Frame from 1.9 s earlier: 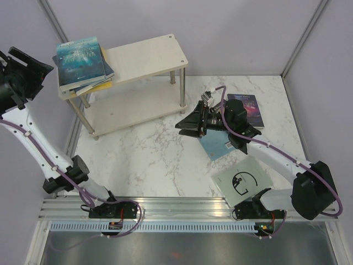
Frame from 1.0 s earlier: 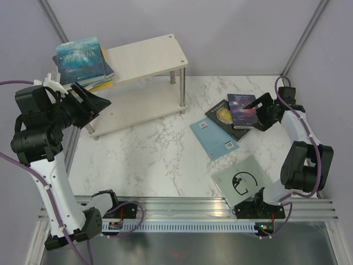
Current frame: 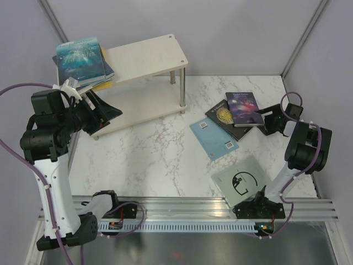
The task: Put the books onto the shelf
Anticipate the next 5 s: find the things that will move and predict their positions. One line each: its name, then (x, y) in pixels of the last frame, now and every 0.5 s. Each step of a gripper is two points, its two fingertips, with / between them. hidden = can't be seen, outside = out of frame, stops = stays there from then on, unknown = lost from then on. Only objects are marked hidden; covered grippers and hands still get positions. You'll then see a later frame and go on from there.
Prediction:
purple Robinson Crusoe book: (244, 109) (245, 105) (248, 105) (251, 107) (255, 108) (256, 109) (256, 109) (251, 110) (221, 115) (196, 128) (190, 131)
black book with gold moon: (231, 120) (231, 120) (231, 120) (231, 120) (231, 120) (231, 120) (231, 120) (229, 120) (218, 124) (206, 136) (200, 143)
light blue book: (214, 139) (214, 139) (214, 139) (214, 139) (214, 139) (214, 139) (214, 139) (214, 139) (214, 140) (212, 148) (212, 150)
robot's left gripper: (110, 121)/(121, 111) (112, 122)/(123, 113) (113, 127)/(124, 118) (117, 125)/(127, 116) (125, 129)/(134, 120) (146, 148)/(155, 140) (150, 160)/(160, 152) (150, 161)/(160, 154) (157, 158)/(167, 151) (169, 145)/(178, 138) (172, 147)/(182, 141)
robot's right gripper: (256, 112)/(258, 127) (258, 116)/(258, 118) (261, 101)/(261, 103) (270, 68)/(270, 68) (259, 68)/(260, 82) (241, 103)/(248, 113) (264, 88)/(269, 98) (262, 96)/(269, 104) (229, 104)/(238, 110) (203, 121)/(213, 126) (201, 130)/(210, 134)

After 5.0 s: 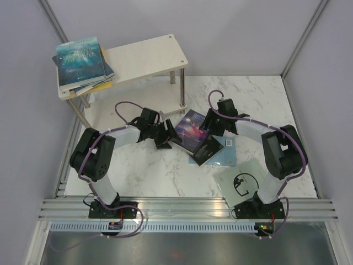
purple Robinson Crusoe book: (190, 131) (190, 131) (191, 133) (197, 139) (193, 141) (192, 141) (188, 141) (184, 142) (180, 143) (177, 144) (171, 133)
robot's left gripper: (172, 147)/(181, 141) (162, 129)/(174, 125) (171, 137)/(183, 135) (182, 154)/(194, 152) (166, 151)/(177, 145) (166, 144)/(177, 139) (172, 142)/(182, 136) (176, 147)/(183, 141) (176, 142)/(177, 141) (171, 147)/(172, 146) (166, 137)/(166, 135)
robot's right gripper: (201, 130)/(210, 134) (201, 131)/(211, 135) (202, 132)/(211, 136) (203, 138)/(213, 142) (204, 144)/(213, 148) (209, 145)/(220, 148) (208, 141)/(211, 142) (197, 140)/(199, 140) (195, 140)/(196, 140) (188, 149)/(200, 152) (185, 142)/(191, 146)

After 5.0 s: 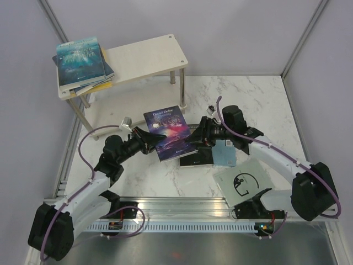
purple Robinson Crusoe book: (170, 133) (166, 129) (162, 125) (162, 116) (170, 95) (161, 59) (158, 51) (160, 50) stops
robot's left gripper: (165, 137)/(165, 135) (160, 134)/(160, 132) (157, 129)/(156, 127) (159, 128)/(159, 121) (153, 128)/(155, 119) (150, 136)/(153, 128) (150, 136)/(152, 128) (150, 136)/(153, 129) (156, 145)/(163, 137) (164, 160)/(173, 151) (172, 157)/(179, 148)
robot's right gripper: (186, 141)/(190, 145) (184, 135)/(185, 137) (179, 135)/(180, 137) (178, 127)/(179, 128) (190, 104)/(191, 106) (182, 68)/(183, 70) (171, 55)/(172, 57) (182, 45)/(187, 59) (206, 101)/(218, 112) (206, 126)/(218, 136) (200, 124)/(209, 133)

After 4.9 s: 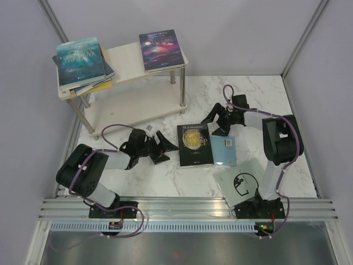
black book with gold moon: (195, 145) (191, 148) (184, 149) (178, 143) (171, 137) (164, 131) (161, 122) (157, 101) (158, 70) (160, 44) (162, 49)
robot's left gripper: (170, 157)/(178, 148) (176, 155)/(182, 145) (176, 155)/(181, 146) (176, 142)/(177, 138) (164, 129)/(164, 127) (159, 126)/(159, 124) (156, 121)/(156, 119) (146, 129)/(148, 120) (144, 138)/(149, 129) (144, 134)/(150, 126) (146, 134)/(153, 125)
robot's right gripper: (202, 124)/(212, 134) (198, 135)/(200, 137) (196, 138)/(196, 138) (193, 129)/(193, 129) (186, 127)/(189, 137) (184, 137)/(186, 143) (179, 137)/(179, 138) (175, 114)/(176, 115) (179, 65)/(180, 67) (171, 56)/(171, 59) (176, 50)/(179, 65)

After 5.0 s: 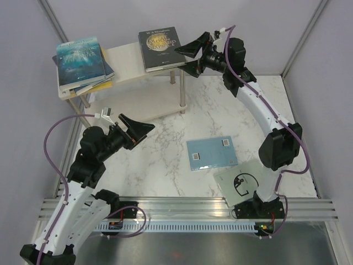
light blue book: (212, 153) (212, 153) (212, 153) (212, 153) (189, 162) (175, 173) (175, 174) (175, 176) (172, 161) (168, 145) (169, 120)
robot's left gripper: (146, 134)/(153, 125) (151, 135)/(158, 126) (162, 146)/(170, 136) (164, 147)/(173, 138) (163, 147)/(172, 139) (159, 158)/(170, 151) (157, 167)/(169, 160) (172, 173)/(178, 168) (172, 164)/(173, 164) (163, 138)/(164, 137) (162, 130)/(162, 129)
robot's right gripper: (176, 50)/(179, 65) (197, 78)/(203, 93) (220, 108)/(229, 121) (228, 132)/(239, 145) (186, 134)/(198, 142) (199, 125)/(211, 135) (187, 159)/(200, 166) (178, 161)/(190, 169) (183, 158)/(195, 165) (175, 148)/(186, 155) (175, 139)/(176, 140)

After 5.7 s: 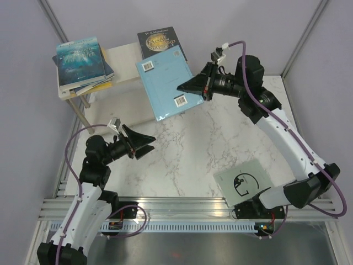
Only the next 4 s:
light blue book: (169, 83) (165, 50) (169, 47) (175, 49) (178, 50) (178, 50) (174, 47) (167, 46) (161, 48)
robot's right gripper: (179, 87)/(180, 88) (172, 39)/(172, 40) (173, 37)/(175, 51) (183, 40)/(187, 56) (188, 55)/(195, 69) (195, 58)/(199, 65) (197, 56)/(197, 56) (181, 53)/(181, 55) (191, 52)/(197, 67)

